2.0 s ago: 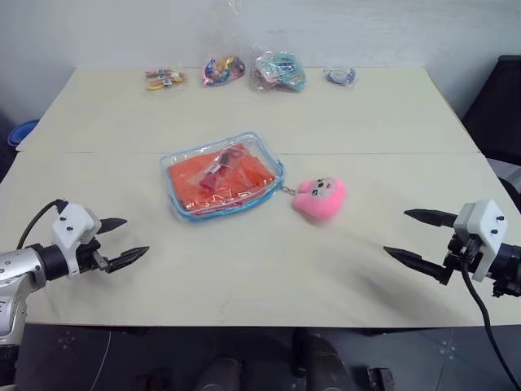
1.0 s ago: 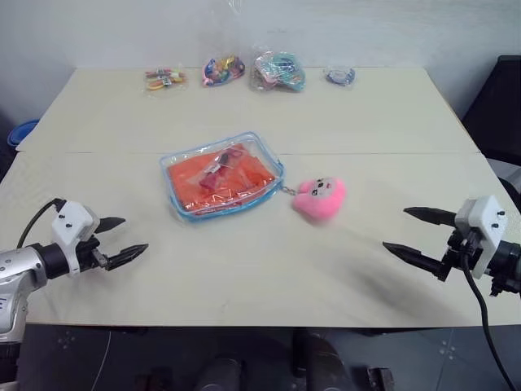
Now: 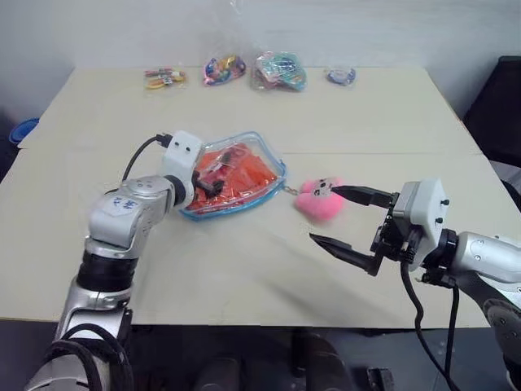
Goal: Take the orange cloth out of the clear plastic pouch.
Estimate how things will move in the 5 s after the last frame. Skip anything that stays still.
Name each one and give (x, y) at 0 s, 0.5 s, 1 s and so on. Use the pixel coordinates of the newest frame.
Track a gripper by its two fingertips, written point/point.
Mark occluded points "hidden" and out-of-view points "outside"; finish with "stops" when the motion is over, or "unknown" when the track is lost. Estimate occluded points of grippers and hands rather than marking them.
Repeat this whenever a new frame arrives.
clear plastic pouch with blue trim: (225, 176) (225, 176) (225, 176) (225, 176) (225, 176) (216, 177) (221, 176) (225, 182) (234, 197) (238, 195) (239, 195)
orange cloth: (223, 178) (223, 178) (223, 178) (223, 178) (223, 178) (213, 178) (219, 177) (222, 183) (231, 197) (235, 195) (235, 195)
red lanyard in clear wrapper: (220, 169) (174, 178) (116, 188) (68, 200) (69, 202) (60, 207) (65, 204) stops
left gripper: (210, 174)/(223, 182) (171, 182)/(179, 186) (115, 192)/(120, 195) (68, 205)/(72, 208) (37, 155)/(72, 151) (187, 190)/(196, 222) (199, 202)/(203, 229) (195, 215)/(197, 221) (194, 223)/(191, 230) (196, 217)/(192, 236) (175, 200)/(177, 239)
right gripper: (330, 189)/(309, 234) (324, 188)/(304, 234) (316, 187)/(299, 235) (308, 187)/(295, 237) (308, 191)/(295, 239) (313, 194)/(297, 239) (313, 196)/(296, 242) (313, 203)/(299, 251) (317, 217)/(308, 265) (325, 212)/(312, 257) (345, 186)/(325, 223)

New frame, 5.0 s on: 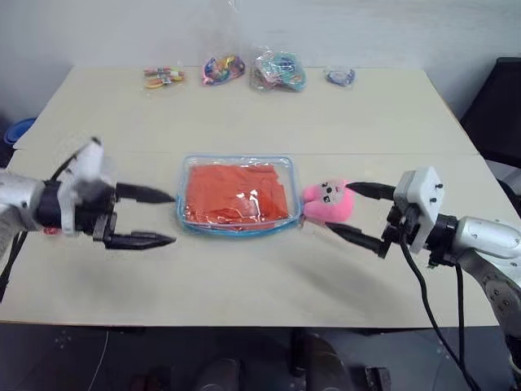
clear plastic pouch with blue trim: (239, 195) (234, 196) (233, 196) (232, 196) (230, 196) (232, 195) (233, 195) (233, 195) (225, 192) (225, 189) (221, 191)
orange cloth: (235, 195) (231, 196) (230, 196) (229, 196) (225, 196) (228, 195) (229, 195) (229, 195) (221, 192) (221, 190) (217, 191)
pink plush keychain: (328, 201) (323, 200) (325, 194) (306, 213) (260, 249) (265, 249) (274, 248) (278, 252) (254, 248) stops
red lanyard in clear wrapper: (67, 204) hidden hidden hidden hidden (60, 208) (62, 207) (62, 207) (56, 210) (59, 208) (52, 213)
left gripper: (175, 200)/(177, 239) (208, 192)/(211, 233) (212, 189)/(216, 231) (213, 190)/(220, 230) (222, 202)/(226, 242) (243, 224)/(247, 261) (253, 222)/(261, 255) (266, 233)/(272, 255) (243, 241)/(245, 244) stops
right gripper: (345, 186)/(325, 223) (343, 192)/(319, 207) (338, 191)/(329, 196) (317, 210)/(313, 217) (268, 240)/(266, 253) (271, 228)/(272, 270) (293, 226)/(294, 270) (306, 226)/(305, 272) (304, 204)/(300, 244) (276, 205)/(275, 226) (268, 213)/(269, 218)

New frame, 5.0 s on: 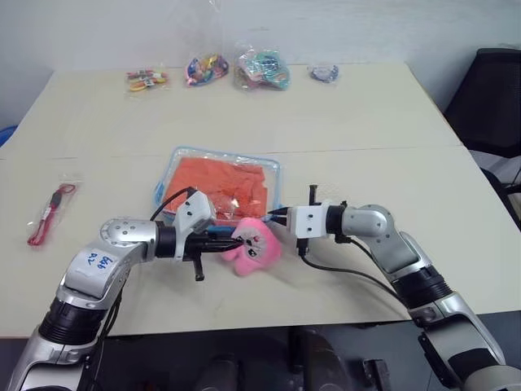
clear plastic pouch with blue trim: (221, 191) (256, 189) (267, 203) (272, 205) (277, 205) (279, 205) (281, 205) (288, 201) (297, 198) stops
orange cloth: (217, 191) (251, 188) (261, 202) (265, 204) (271, 205) (274, 205) (275, 205) (282, 203) (290, 199) stops
pink plush keychain: (254, 246) (206, 225) (168, 204) (182, 222) (184, 218) (186, 218) (187, 219) (194, 220) (208, 221) stops
red lanyard in clear wrapper: (52, 213) (52, 213) (51, 213) (58, 209) (65, 204) stops
left gripper: (242, 239)/(244, 243) (194, 218)/(196, 221) (156, 198)/(158, 201) (159, 215)/(176, 234) (164, 175)/(178, 210) (237, 200)/(228, 239) (240, 202)/(236, 228) (251, 210)/(251, 214) (270, 209)/(272, 212) stops
right gripper: (268, 213)/(269, 218) (300, 215)/(302, 220) (318, 228)/(320, 233) (315, 217)/(313, 251) (330, 218)/(317, 266) (326, 221)/(311, 266) (329, 220)/(312, 264) (327, 223)/(312, 262) (313, 225)/(303, 251) (298, 215)/(292, 236) (293, 214)/(291, 230)

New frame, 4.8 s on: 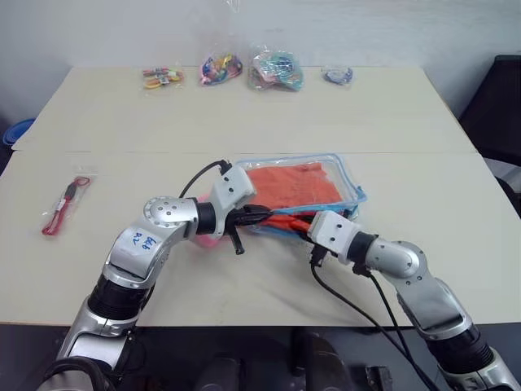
clear plastic pouch with blue trim: (297, 195) (297, 194) (296, 194) (295, 194) (283, 188) (266, 179) (263, 180) (265, 177) (266, 176) (265, 178) (263, 180)
orange cloth: (290, 197) (290, 197) (289, 196) (288, 195) (278, 189) (262, 181) (261, 182) (262, 179) (264, 178) (262, 180) (261, 182)
pink plush keychain: (212, 221) (212, 221) (211, 221) (210, 222) (209, 225) (206, 231) (202, 231) (199, 229) (198, 229) (198, 231) (198, 234)
red lanyard in clear wrapper: (66, 204) (65, 205) (63, 206) (62, 207) (60, 208) (59, 208) (59, 208) (59, 208) (59, 208) (57, 209) (56, 210)
left gripper: (271, 210)/(274, 213) (272, 208)/(274, 212) (272, 206)/(274, 210) (273, 205)/(274, 209) (273, 205)/(274, 209) (271, 206)/(272, 209) (260, 208)/(262, 211) (257, 196)/(259, 200) (258, 190)/(260, 193) (260, 195)/(261, 198) (262, 198)/(264, 201)
right gripper: (291, 215)/(291, 229) (294, 212)/(290, 231) (297, 209)/(289, 233) (300, 206)/(289, 233) (298, 201)/(286, 225) (289, 194)/(278, 214) (281, 189)/(272, 215) (278, 192)/(272, 210) (281, 194)/(276, 209) (279, 190)/(272, 214) (279, 191)/(267, 212)

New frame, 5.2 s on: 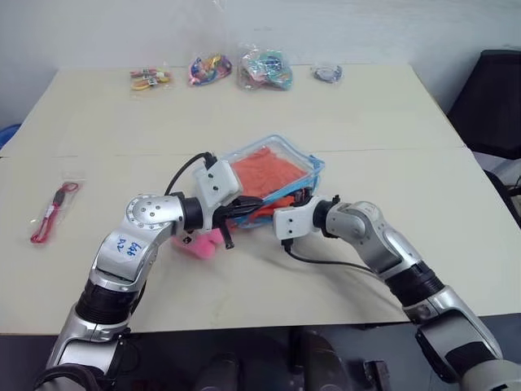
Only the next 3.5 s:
orange cloth: (260, 183) (259, 183) (257, 183) (282, 195) (316, 210) (444, 149) (408, 187) (395, 204)
left gripper: (263, 200)/(265, 203) (262, 199)/(264, 202) (261, 199)/(263, 202) (262, 193)/(264, 196) (251, 200)/(252, 204) (242, 205)/(243, 241) (236, 190)/(238, 229) (234, 183)/(235, 225)
right gripper: (279, 191)/(265, 212) (274, 193)/(265, 207) (268, 195)/(265, 201) (290, 204)/(289, 208) (335, 192)/(337, 195) (468, 124)/(468, 129) (420, 189)/(418, 194) (403, 215)/(392, 232)

